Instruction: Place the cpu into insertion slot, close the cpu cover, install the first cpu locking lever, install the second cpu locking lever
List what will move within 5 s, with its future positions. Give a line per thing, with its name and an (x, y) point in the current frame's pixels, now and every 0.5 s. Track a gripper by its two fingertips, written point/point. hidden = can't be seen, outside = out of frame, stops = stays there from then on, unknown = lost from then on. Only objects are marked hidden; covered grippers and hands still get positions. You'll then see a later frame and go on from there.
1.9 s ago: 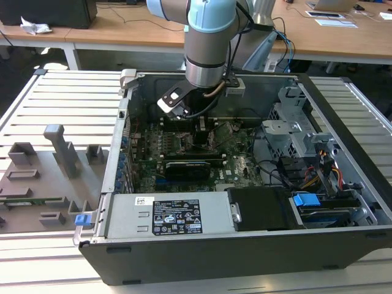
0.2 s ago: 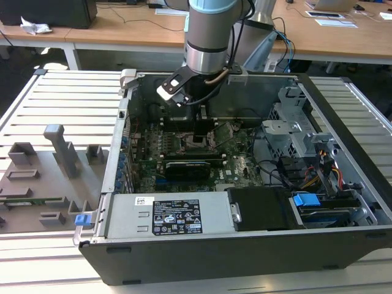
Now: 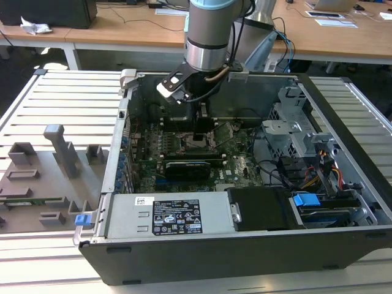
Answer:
black robot gripper: (198, 140)/(198, 130) (198, 137)/(198, 127) (198, 134)/(198, 125) (198, 130)/(198, 122) (198, 126)/(198, 120) (198, 121)/(198, 116) (198, 116)/(198, 112) (199, 112)/(199, 108) (199, 108)/(199, 104) (199, 105)/(199, 101) (200, 104)/(200, 100)

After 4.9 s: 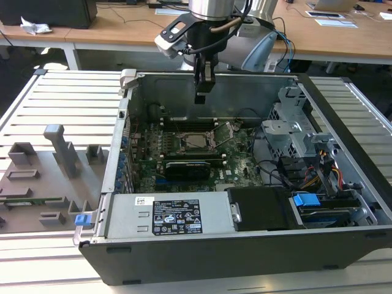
black robot gripper: (200, 104)/(200, 100) (200, 104)/(200, 100) (200, 104)/(200, 100) (202, 104)/(202, 100) (210, 104)/(210, 100) (217, 104)/(217, 101) (224, 105)/(224, 101) (229, 106)/(229, 102) (230, 108)/(230, 105) (230, 111)/(230, 107) (231, 114)/(231, 110)

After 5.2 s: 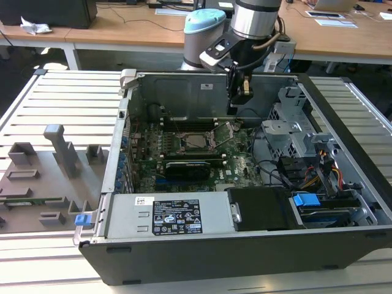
metal cpu socket cover: (222, 134) (222, 134) (222, 134) (222, 134) (222, 134) (221, 133) (221, 133) (220, 133) (218, 132) (215, 132) (213, 131)
black robot gripper: (232, 115)/(232, 111) (233, 119)/(233, 115) (236, 125)/(236, 121) (238, 129)/(238, 125) (238, 132)/(238, 128) (236, 131)/(236, 127) (235, 131)/(235, 127) (234, 131)/(234, 127) (230, 131)/(230, 127) (226, 131)/(226, 127) (222, 130)/(222, 127)

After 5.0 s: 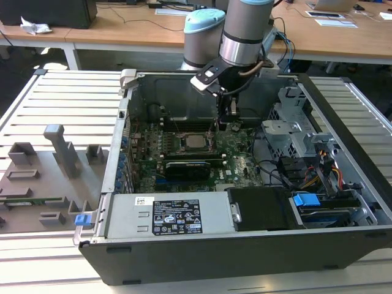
metal cpu socket cover: (213, 131) (209, 134) (204, 137) (200, 140) (197, 142) stops
black robot gripper: (222, 130)/(222, 127) (218, 130)/(218, 127) (215, 130)/(215, 127) (212, 130)/(212, 127) (209, 131)/(209, 127) (206, 131)/(206, 127) (201, 131)/(201, 127) (197, 131)/(197, 127) stops

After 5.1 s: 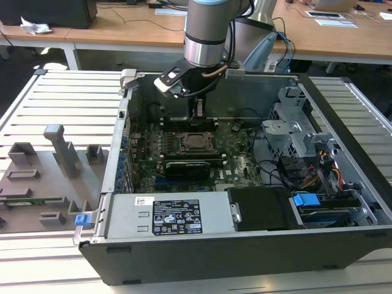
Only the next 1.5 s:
black robot gripper: (195, 131)/(195, 127) (194, 124)/(194, 120) (194, 118)/(194, 115) (195, 113)/(195, 110)

